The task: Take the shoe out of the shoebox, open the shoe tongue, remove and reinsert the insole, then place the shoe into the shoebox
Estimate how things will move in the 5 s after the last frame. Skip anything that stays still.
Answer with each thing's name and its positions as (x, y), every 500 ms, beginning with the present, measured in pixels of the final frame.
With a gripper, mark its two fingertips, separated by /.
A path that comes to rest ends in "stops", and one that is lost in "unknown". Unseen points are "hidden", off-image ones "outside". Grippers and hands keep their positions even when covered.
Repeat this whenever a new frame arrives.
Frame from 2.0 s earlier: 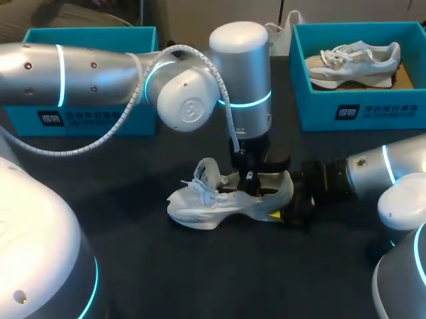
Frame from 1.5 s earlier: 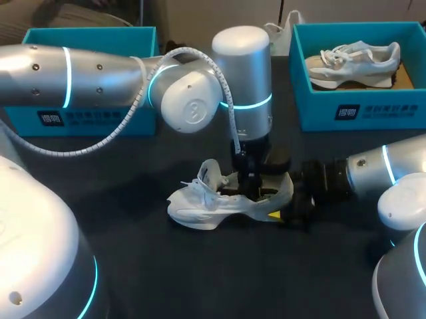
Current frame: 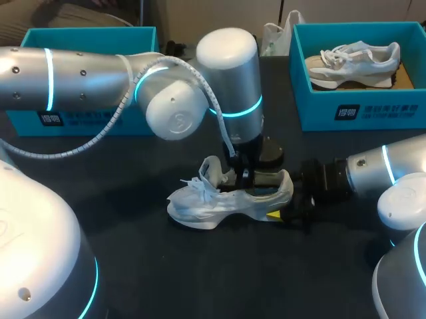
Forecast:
blue and black insole: (234, 196) (235, 191) (236, 189) (239, 186) (241, 187) (241, 187) (242, 186) (245, 184) (251, 178) (263, 161) (275, 132)
robot's left gripper: (249, 189)/(249, 190) (243, 181)/(243, 182) (246, 178)/(245, 178) (254, 174)/(254, 174) (260, 169)/(257, 184) (260, 162)/(254, 194) (262, 170)/(261, 189) (266, 178)/(266, 180) (272, 169)/(272, 170) (286, 150)/(286, 151) (302, 118)/(302, 119)

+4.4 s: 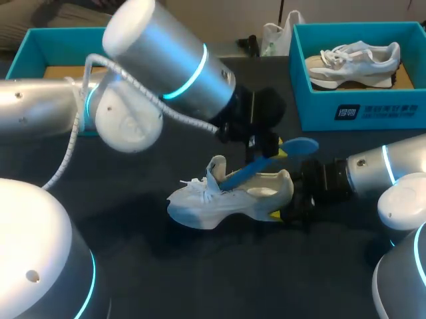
blue and black insole: (260, 167) (272, 138) (284, 109) (293, 85) (290, 82) (286, 79) (283, 80) (282, 95) (282, 111) (281, 123) (280, 123)
robot's left gripper: (282, 155)/(282, 157) (298, 127)/(298, 128) (317, 82)/(317, 84) (306, 58)/(307, 59) (303, 61)/(303, 62) (300, 43)/(300, 44) (293, 35)/(294, 35) (290, 37)/(290, 36) (292, 60)/(292, 60) (286, 80)/(286, 79) (286, 81)/(286, 80)

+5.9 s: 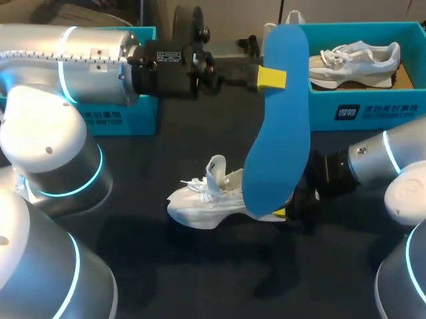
white sneaker: (230, 199) (230, 198) (230, 198) (230, 197) (230, 198) (230, 198) (230, 198) (230, 198) (230, 198) (231, 195) (233, 188)
robot's right gripper: (275, 215)/(275, 186) (284, 207)/(283, 179) (285, 207)/(285, 179) (289, 190)/(287, 161) (286, 191)/(283, 160) (283, 195)/(279, 164) (282, 193)/(278, 162) (262, 179)/(256, 148) (248, 187)/(243, 160) (245, 184)/(244, 179) (250, 184)/(250, 183)

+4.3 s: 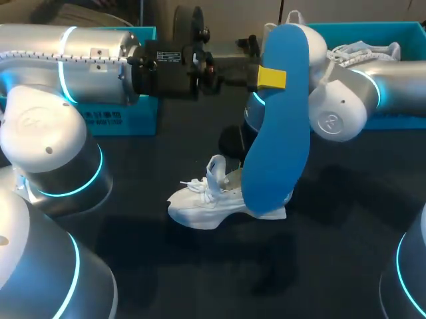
white sneaker: (230, 198) (232, 191) (234, 184) (236, 178) (238, 171) (245, 174) (252, 177) (250, 182) (248, 187) stops
robot's right gripper: (246, 186)/(243, 172) (246, 184)/(246, 184) (259, 182)/(259, 181) (251, 180)/(252, 179) (255, 177)/(256, 177) (259, 176)/(260, 176) (267, 189)/(268, 189) (265, 196)/(266, 196) (255, 198)/(266, 199) (251, 186)/(279, 197) (273, 172)/(291, 187)

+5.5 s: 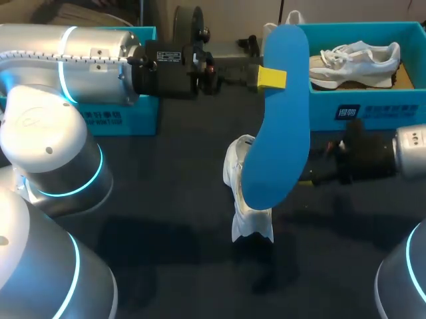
blue and black insole: (279, 122) (279, 122) (279, 122) (279, 122) (262, 119) (241, 113) (235, 112) (236, 118) (239, 117) (250, 120) (262, 122)
robot's left gripper: (286, 81)/(286, 80) (286, 81)/(286, 80) (286, 81)/(286, 80) (286, 81)/(286, 80) (267, 98)/(267, 99) (238, 102)/(237, 103) (231, 103)/(231, 105) (230, 116)/(230, 118) (232, 127)/(232, 129) (245, 134)/(244, 135) (263, 142)/(263, 143)
robot's right gripper: (283, 161)/(295, 179) (295, 134)/(296, 159) (313, 114)/(311, 143) (314, 106)/(312, 136) (314, 105)/(312, 136) (314, 105)/(312, 136) (314, 105)/(312, 136) (314, 105)/(312, 136) (306, 104)/(304, 137) (284, 98)/(282, 130) (275, 102)/(274, 116)

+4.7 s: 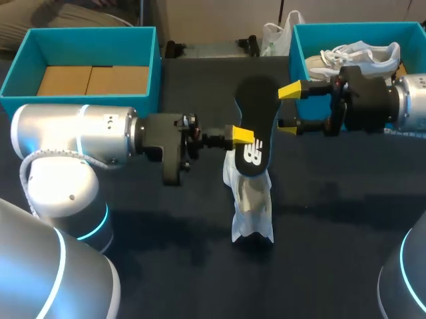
blue and black insole: (256, 124) (266, 121) (275, 120) (281, 127) (279, 136) (276, 140) (274, 140) (271, 142) stops
robot's left gripper: (253, 139)/(253, 140) (267, 139)/(267, 140) (273, 145)/(273, 146) (251, 123)/(246, 141) (239, 107)/(225, 133) (245, 99)/(219, 124) (255, 94)/(222, 117) (280, 82)/(238, 103) (301, 86)/(256, 100) (307, 85)/(260, 92) (308, 85)/(262, 87)
robot's right gripper: (279, 97)/(278, 124) (274, 103)/(274, 114) (275, 109)/(275, 111) (283, 117)/(283, 118) (280, 128)/(280, 129) (277, 130)/(277, 131) (274, 130)/(274, 132) (272, 132)/(272, 133) stops

